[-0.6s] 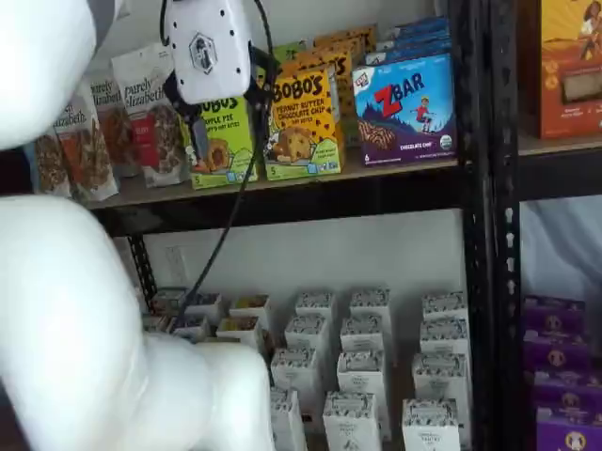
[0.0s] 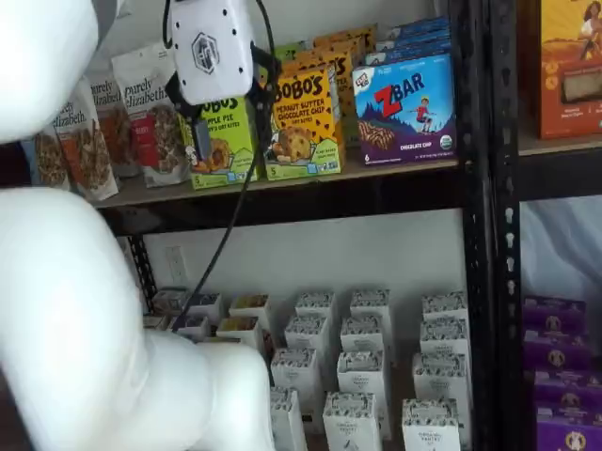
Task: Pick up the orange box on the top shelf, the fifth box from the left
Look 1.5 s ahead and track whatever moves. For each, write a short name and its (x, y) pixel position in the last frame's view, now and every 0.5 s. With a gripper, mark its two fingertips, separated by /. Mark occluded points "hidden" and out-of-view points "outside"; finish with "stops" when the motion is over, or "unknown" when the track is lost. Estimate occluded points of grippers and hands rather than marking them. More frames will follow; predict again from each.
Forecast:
gripper: (210, 153)/(265, 145) (223, 139)/(276, 128) (232, 115)/(280, 105) (242, 101)/(288, 93)

